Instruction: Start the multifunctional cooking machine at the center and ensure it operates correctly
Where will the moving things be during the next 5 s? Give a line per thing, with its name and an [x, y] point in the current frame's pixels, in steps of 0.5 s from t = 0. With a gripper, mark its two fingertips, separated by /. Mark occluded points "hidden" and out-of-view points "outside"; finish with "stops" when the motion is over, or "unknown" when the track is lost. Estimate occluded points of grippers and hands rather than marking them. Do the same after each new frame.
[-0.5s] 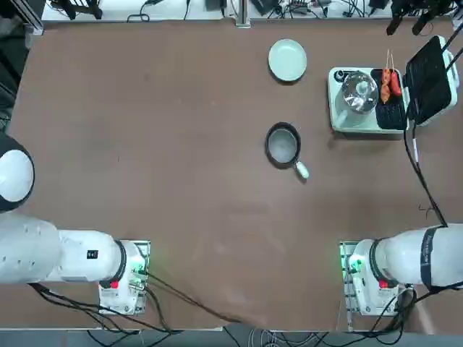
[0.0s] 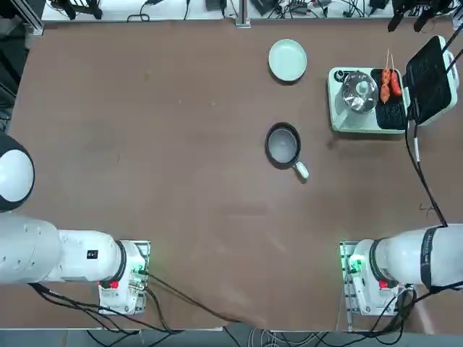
right gripper: [391, 30]/[417, 30] [376, 36]/[399, 38] [361, 41]/[381, 45] [346, 46]/[364, 53] [335, 60]/[351, 67] [333, 65]/[347, 72] [332, 67]/[345, 74] [333, 69]/[344, 75] [334, 70]/[343, 76] stops

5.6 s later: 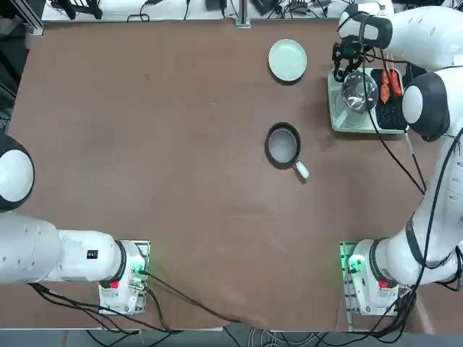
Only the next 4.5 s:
right gripper: [336, 73]/[342, 77] [336, 74]/[342, 76] [336, 76]/[341, 75] [337, 78]/[340, 74] [337, 68]/[340, 63] [342, 48]/[345, 44] [352, 32]/[354, 28] outside outside [400, 26]/[425, 27]

